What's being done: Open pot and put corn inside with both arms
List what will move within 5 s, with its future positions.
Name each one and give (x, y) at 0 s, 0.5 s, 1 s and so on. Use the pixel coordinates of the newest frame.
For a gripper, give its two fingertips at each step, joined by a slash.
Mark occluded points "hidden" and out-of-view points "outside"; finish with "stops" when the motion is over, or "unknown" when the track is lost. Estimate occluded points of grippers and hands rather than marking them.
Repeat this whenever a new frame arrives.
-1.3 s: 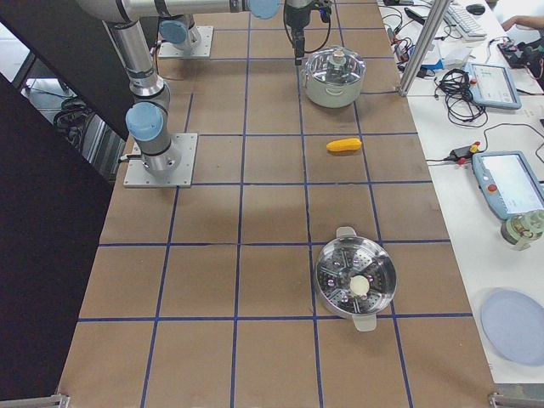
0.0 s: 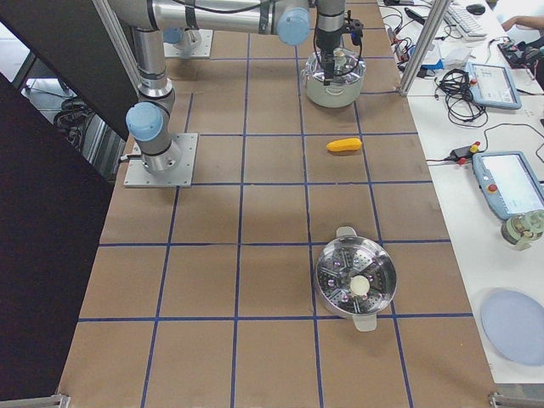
yellow corn cob: (344, 145) (345, 145) (345, 144) (345, 143) (343, 119) (342, 96) (342, 79) (343, 60) (339, 72) (339, 78) (338, 80)
glass pot lid: (335, 65) (335, 65) (335, 65) (335, 65) (334, 54) (331, 43) (323, 33) (319, 31) (318, 41) stops
right gripper: (328, 85)/(327, 78) (334, 105)/(333, 98) (339, 125)/(338, 119) (345, 145)/(344, 139) (343, 124)/(342, 117) (341, 101)/(340, 93) (341, 84)/(340, 77) (343, 65)/(342, 58) (339, 76)/(339, 69) (339, 81)/(338, 73) (335, 72)/(334, 64)
left gripper: outside outside outside (341, 59)/(340, 53) (339, 48)/(338, 43) (334, 37)/(333, 32) (325, 27)/(324, 22) (321, 25)/(320, 20) (321, 35)/(320, 30) stops

